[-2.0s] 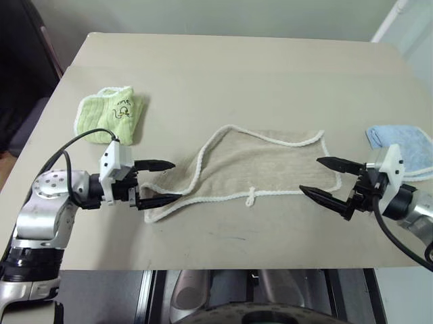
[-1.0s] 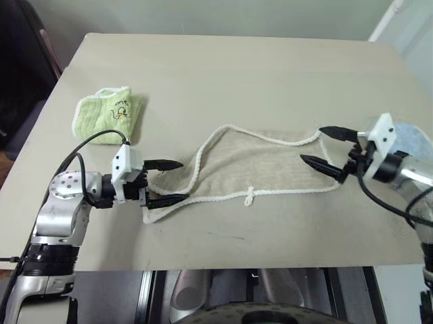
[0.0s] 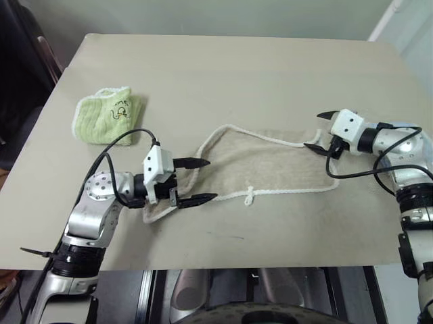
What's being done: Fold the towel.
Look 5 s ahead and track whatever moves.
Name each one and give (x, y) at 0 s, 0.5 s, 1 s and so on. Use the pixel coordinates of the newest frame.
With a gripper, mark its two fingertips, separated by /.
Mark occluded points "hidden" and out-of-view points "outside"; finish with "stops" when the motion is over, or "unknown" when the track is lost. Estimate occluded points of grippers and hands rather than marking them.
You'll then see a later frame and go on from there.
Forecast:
beige towel with white trim: (246, 168) (246, 168) (246, 168) (246, 168) (246, 167) (246, 167) (249, 158) (253, 150) (255, 144) stops
left gripper: (210, 163)/(218, 195) (212, 160)/(220, 192) (214, 160)/(222, 192) (215, 159)/(223, 192) (214, 162)/(223, 194) (208, 155)/(217, 186) (197, 157)/(206, 186) (196, 165)/(205, 193) (196, 169)/(204, 196) (185, 182)/(191, 201) (187, 178)/(192, 196)
right gripper: (317, 115)/(303, 144) (313, 115)/(302, 145) (309, 115)/(301, 145) (306, 115)/(299, 146) (300, 128)/(300, 134) (302, 124)/(302, 129) (309, 98)/(308, 103) (316, 76)/(315, 82) (322, 57)/(321, 64) (327, 60)/(326, 66) (327, 62)/(327, 68)

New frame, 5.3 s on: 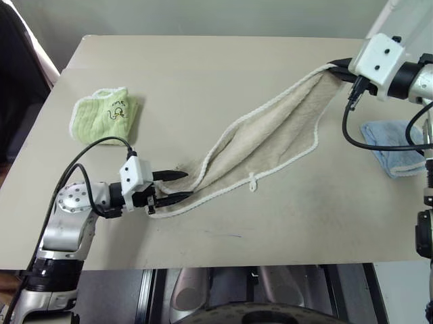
left gripper: (189, 174)/(194, 192) (193, 175)/(197, 192) (192, 177)/(196, 195) (192, 183)/(196, 196) (190, 184)/(194, 195) (185, 181)/(189, 194) (181, 179)/(185, 192) (173, 181)/(177, 193) (171, 183)/(175, 193) (174, 175)/(179, 181) (176, 169)/(182, 174)

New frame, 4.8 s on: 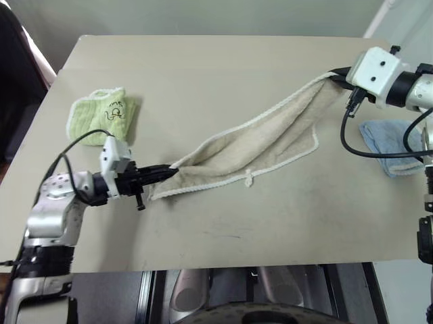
left gripper: (173, 165)/(179, 170) (180, 176)/(186, 180) (184, 172)/(191, 188) (186, 177)/(193, 192) (188, 179)/(194, 191) (190, 182)/(195, 191) (189, 176)/(196, 192) (188, 169)/(197, 191) (184, 163)/(195, 187) (186, 167)/(196, 192) (188, 177)/(195, 193)

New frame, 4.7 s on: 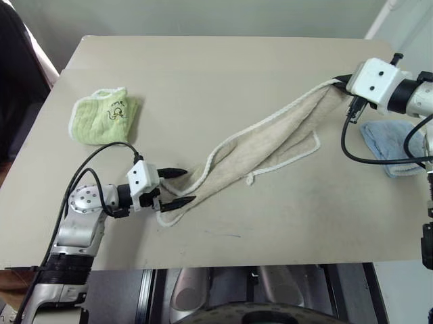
beige towel with white trim: (254, 148) (255, 147) (255, 144) (255, 141) (254, 141) (253, 142) (253, 140) (253, 140) (253, 139) (244, 125) (245, 77)
left gripper: (188, 171)/(197, 196) (188, 180)/(193, 190) (186, 173)/(190, 177) (176, 158)/(181, 161) (174, 151)/(182, 162) (174, 146)/(186, 163) (174, 140)/(187, 158) (175, 142)/(184, 151) (177, 143)/(182, 145) (159, 90)/(164, 93) (144, 26)/(148, 27)
right gripper: (333, 78)/(332, 84) (333, 78)/(332, 84) (333, 78)/(332, 84) (333, 78)/(332, 83) (333, 80)/(332, 85) (333, 82)/(332, 88) (334, 82)/(333, 88) (334, 81)/(333, 87) (335, 80)/(335, 87) (340, 79)/(339, 84) (357, 46)/(355, 52)

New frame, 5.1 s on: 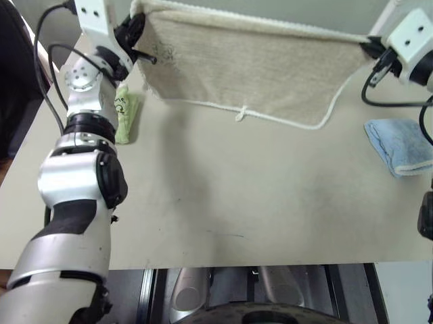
beige towel with white trim: (246, 66) (252, 59) (257, 113) (256, 162) (245, 176) (241, 174) (240, 171) stops
left gripper: (141, 13)/(145, 14) (155, 34)/(160, 36) (160, 98)/(164, 101) (150, 155)/(155, 157) (136, 171)/(141, 173) (134, 157)/(142, 162) (137, 145)/(149, 156) (120, 115)/(143, 131) (158, 129)/(171, 154) (191, 143)/(197, 173) (205, 151)/(209, 181)
right gripper: (361, 38)/(359, 44) (364, 29)/(362, 35) (374, 113)/(371, 119) (363, 190)/(360, 196) (355, 192)/(351, 198) (346, 164)/(340, 175) (341, 144)/(329, 165) (348, 122)/(329, 148) (325, 162)/(318, 169) (317, 192)/(315, 183) (326, 197)/(322, 177)

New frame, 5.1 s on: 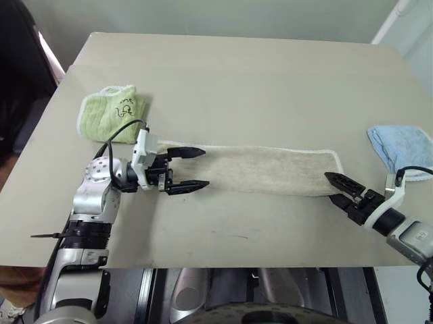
beige towel with white trim: (240, 169) (243, 169) (260, 174) (271, 173) (247, 170) (237, 173) stops
left gripper: (206, 152)/(210, 182) (207, 151)/(211, 181) (210, 145)/(215, 169) (215, 148)/(220, 171) (220, 145)/(225, 169) (222, 144)/(228, 169) (226, 142)/(232, 167) (237, 134)/(242, 158) (258, 156)/(260, 162) (258, 169)/(258, 171) (256, 173)/(256, 176)
right gripper: (329, 196)/(324, 173) (331, 194)/(328, 183) (354, 202)/(350, 195) (369, 180)/(365, 174) (302, 157)/(300, 155) (254, 183)/(252, 185) (260, 173)/(256, 177) (282, 149)/(273, 155) (288, 146)/(285, 148) (284, 169)/(282, 170) (291, 167)/(289, 168)

